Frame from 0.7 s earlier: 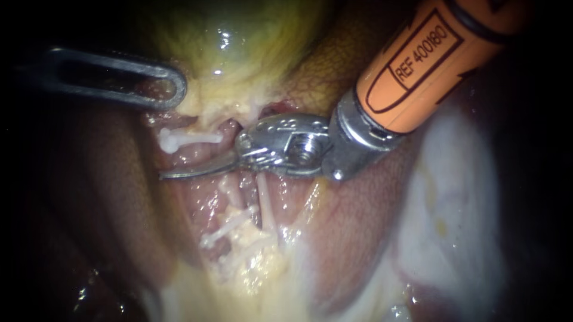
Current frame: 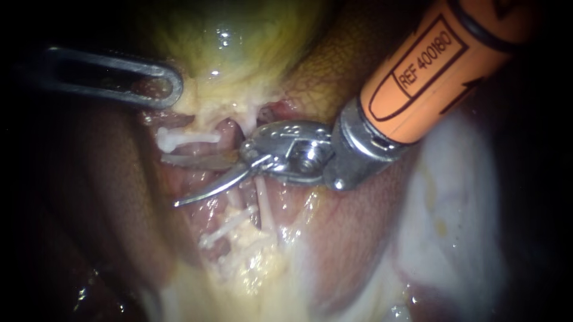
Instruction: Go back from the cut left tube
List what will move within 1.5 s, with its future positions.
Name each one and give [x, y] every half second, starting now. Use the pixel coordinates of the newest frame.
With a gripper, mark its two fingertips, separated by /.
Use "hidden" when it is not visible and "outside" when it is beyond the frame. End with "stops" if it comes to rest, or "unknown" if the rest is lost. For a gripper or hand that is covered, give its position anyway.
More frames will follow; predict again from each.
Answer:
right gripper: [161, 158]/[175, 205] [241, 178]/[250, 237] [331, 166]/[336, 231] [353, 159]/[355, 223]

